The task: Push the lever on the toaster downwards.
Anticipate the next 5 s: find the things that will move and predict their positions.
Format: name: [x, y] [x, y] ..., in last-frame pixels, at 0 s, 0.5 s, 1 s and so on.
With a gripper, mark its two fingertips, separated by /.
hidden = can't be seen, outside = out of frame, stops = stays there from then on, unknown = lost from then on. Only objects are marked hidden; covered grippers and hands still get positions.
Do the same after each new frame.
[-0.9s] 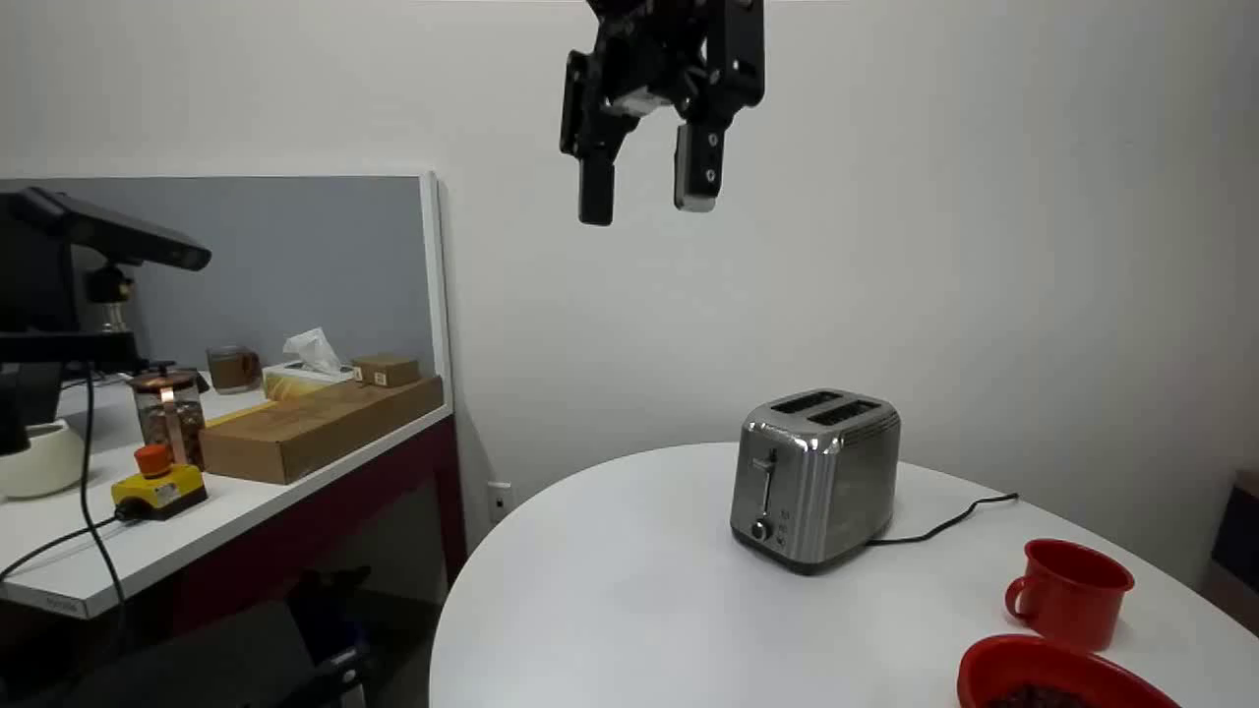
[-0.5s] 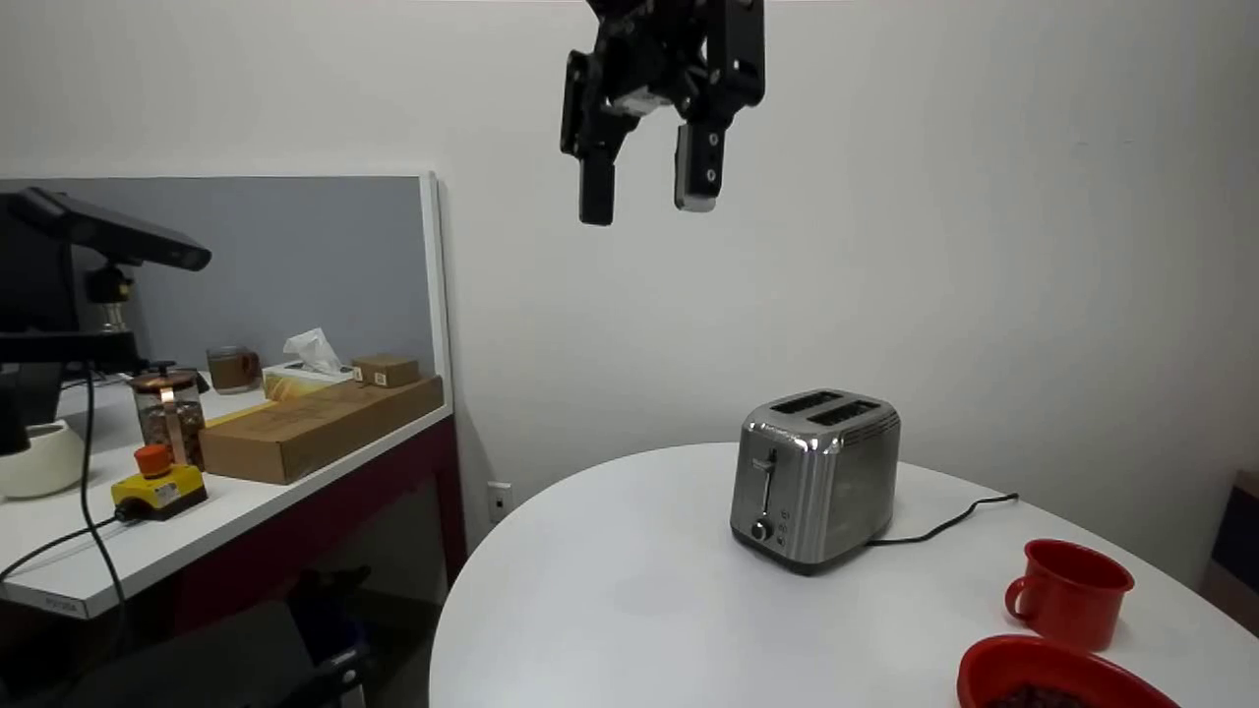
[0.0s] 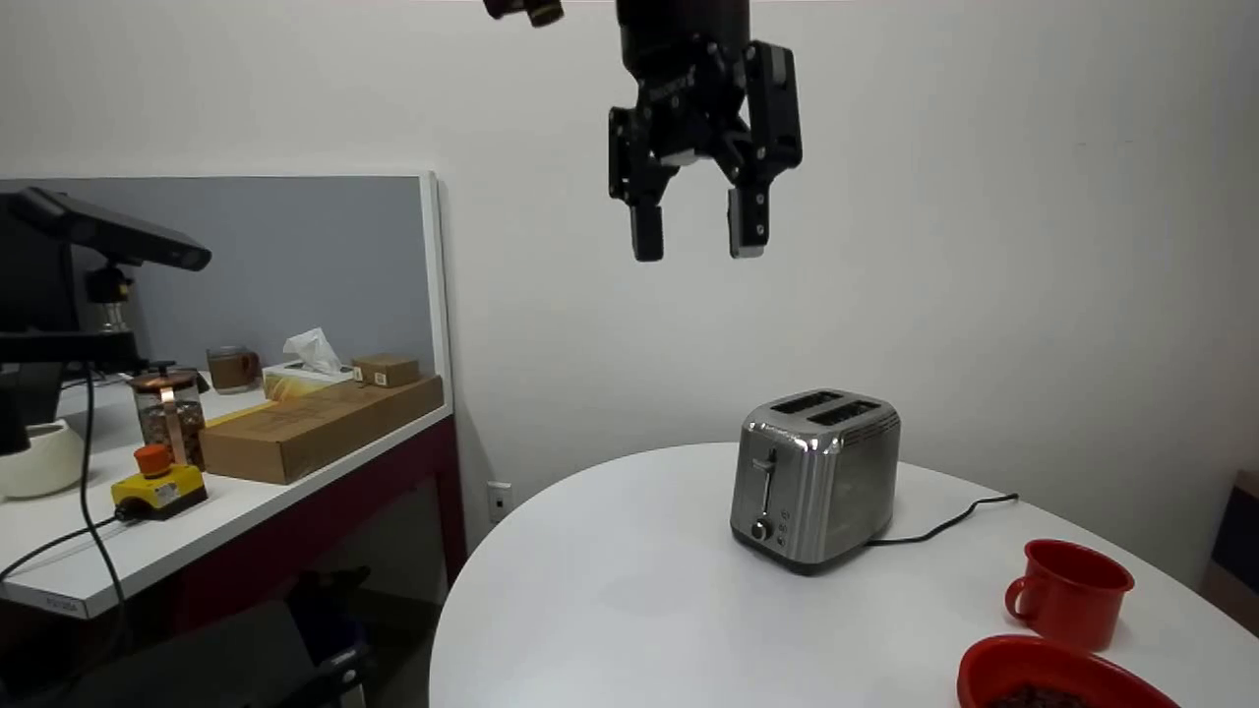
toaster lever: [761, 464] [761, 464] [761, 464] [761, 464] [761, 464] [761, 464] [765, 469] [765, 488] [765, 507] stops
black robot gripper: [649, 258]/[748, 254] [705, 296]/[783, 315] [733, 343]/[784, 359] [752, 391]/[763, 395] [755, 420]/[765, 424] [758, 449]/[767, 453] [763, 463]/[770, 467] [761, 482]/[769, 486] [766, 504]/[774, 508] [767, 509]/[775, 513] [754, 496]/[784, 509]

